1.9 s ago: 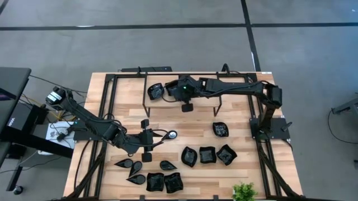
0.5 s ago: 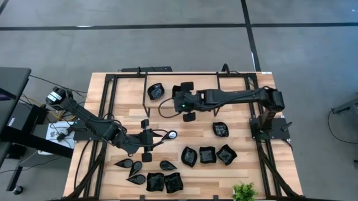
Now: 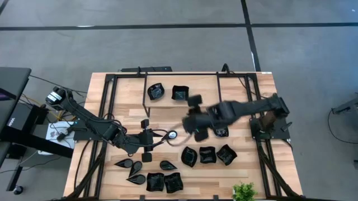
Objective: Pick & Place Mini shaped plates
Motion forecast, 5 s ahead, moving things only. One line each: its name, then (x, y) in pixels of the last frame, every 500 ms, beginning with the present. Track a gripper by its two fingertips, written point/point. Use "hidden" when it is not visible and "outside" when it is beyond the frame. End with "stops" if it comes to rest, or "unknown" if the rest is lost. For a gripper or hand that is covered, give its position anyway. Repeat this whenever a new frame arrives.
black square plate: (208, 155) (208, 155) (208, 155) (208, 155) (207, 154) (196, 139) (182, 120) (180, 89) stops
robot's right gripper: (188, 119)/(187, 114) (207, 158)/(206, 154) (207, 165)/(207, 161) (206, 166)/(206, 162) (206, 164)/(206, 162) (204, 160)/(204, 159) (183, 127)/(183, 127) (179, 98)/(179, 98) (179, 96)/(179, 94) (181, 106)/(181, 102) (206, 132)/(206, 128)

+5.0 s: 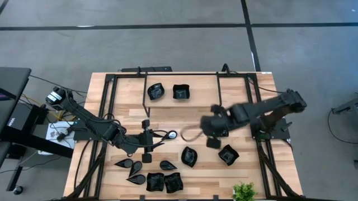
black square plate: (228, 155) (228, 155) (228, 155) (222, 157) (202, 147) (184, 123) (183, 109) (181, 94) (181, 90) stops
robot's right gripper: (206, 132)/(206, 128) (225, 157)/(227, 154) (223, 162)/(225, 159) (222, 160)/(222, 159) (202, 165)/(202, 164) (180, 116)/(180, 116) (180, 97)/(180, 96) (179, 98)/(179, 95) (180, 97)/(180, 94) (182, 95)/(182, 94) (183, 95)/(183, 95)

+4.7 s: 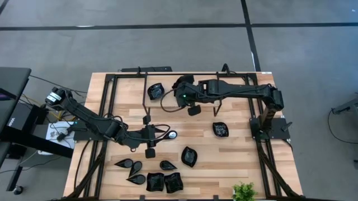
black square plate: (155, 182) (155, 182) (155, 182) (155, 182) (155, 182) (155, 182) (155, 181) (155, 180) (159, 161) (170, 114) (177, 88)
black square plate: (173, 183) (173, 183) (173, 183) (173, 183) (173, 183) (173, 183) (173, 183) (173, 183) (176, 184) (181, 187) (182, 188)
robot's left gripper: (166, 132)/(167, 138) (166, 132)/(167, 138) (167, 138)/(166, 144) (175, 155)/(174, 160) (167, 172)/(167, 177) (159, 185)/(160, 189) (159, 187)/(160, 192) (156, 187)/(156, 192) (156, 187)/(156, 187) (170, 126)/(170, 126) (177, 95)/(177, 95)
robot's right gripper: (182, 95)/(182, 94) (183, 97)/(182, 95) (187, 108)/(186, 105) (206, 128)/(206, 125) (200, 132)/(200, 128) (197, 122)/(197, 119) (196, 117)/(196, 114) (195, 122)/(195, 119) (195, 122)/(195, 119) (193, 122)/(193, 119) (190, 125)/(190, 122)

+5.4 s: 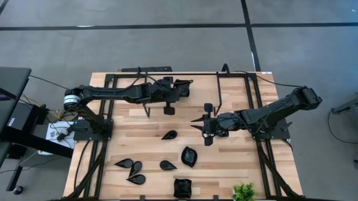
black square plate: (182, 188) (182, 188) (182, 188) (182, 188) (182, 188) (177, 165) (170, 136) (164, 106) (169, 94) (177, 88) (180, 88)
robot's left gripper: (181, 94)/(181, 95) (180, 91)/(180, 94) (183, 127)/(182, 132) (181, 174)/(179, 178) (183, 175)/(182, 179) (182, 178)/(181, 181) (184, 171)/(184, 171) (167, 106)/(167, 106) (155, 77)/(155, 77) (177, 81)/(177, 81) (178, 80)/(178, 81)
robot's right gripper: (190, 126)/(190, 123) (190, 125)/(190, 122) (190, 125)/(190, 122) (190, 138)/(190, 135) (190, 137)/(190, 134) (190, 138)/(190, 135) (194, 148)/(193, 145) (195, 151)/(195, 148) (194, 148)/(194, 144) (192, 142)/(192, 139) (193, 142)/(193, 139)

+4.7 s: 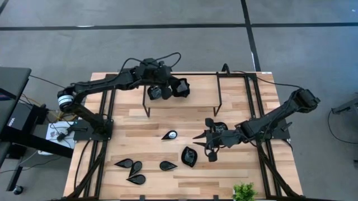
robot's left gripper: (179, 80)/(179, 80) (178, 78)/(178, 81) (181, 88)/(182, 92) (177, 90)/(177, 95) (178, 96)/(178, 100) (175, 139)/(174, 143) (161, 148)/(161, 153) (161, 150)/(161, 155) (162, 150)/(162, 156) stops
robot's right gripper: (193, 142)/(193, 139) (193, 142)/(193, 139) (193, 142)/(193, 139) (193, 142)/(193, 139) (193, 142)/(193, 139) (193, 143)/(193, 139) (187, 157)/(186, 151) (186, 176)/(185, 168) (185, 166)/(185, 161) (187, 164)/(187, 160) (188, 161)/(188, 161)

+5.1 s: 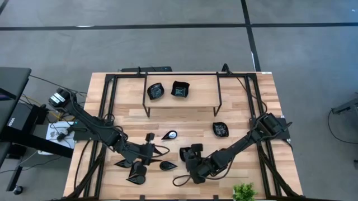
black leaf-shaped plate: (187, 155) (180, 157) (178, 157) (176, 159) (175, 159) (173, 160) (168, 145) (162, 119) (156, 93) (155, 89) (155, 90)
robot's left gripper: (163, 155)/(162, 161) (172, 159)/(169, 166) (172, 161)/(170, 166) (171, 162)/(169, 167) (170, 164)/(170, 165) (169, 165)/(169, 166) (171, 159)/(171, 159) (162, 106)/(162, 106) (157, 95)/(157, 95) (159, 94)/(160, 97) (163, 123)/(163, 128)
robot's right gripper: (189, 163)/(188, 162) (184, 163)/(184, 163) (182, 163)/(182, 163) (180, 166)/(180, 166) (179, 165)/(178, 164) (178, 164)/(176, 159) (186, 161)/(183, 155) (193, 151)/(191, 146) (185, 139)/(185, 134) (185, 139)/(185, 134) (189, 139)/(188, 135)

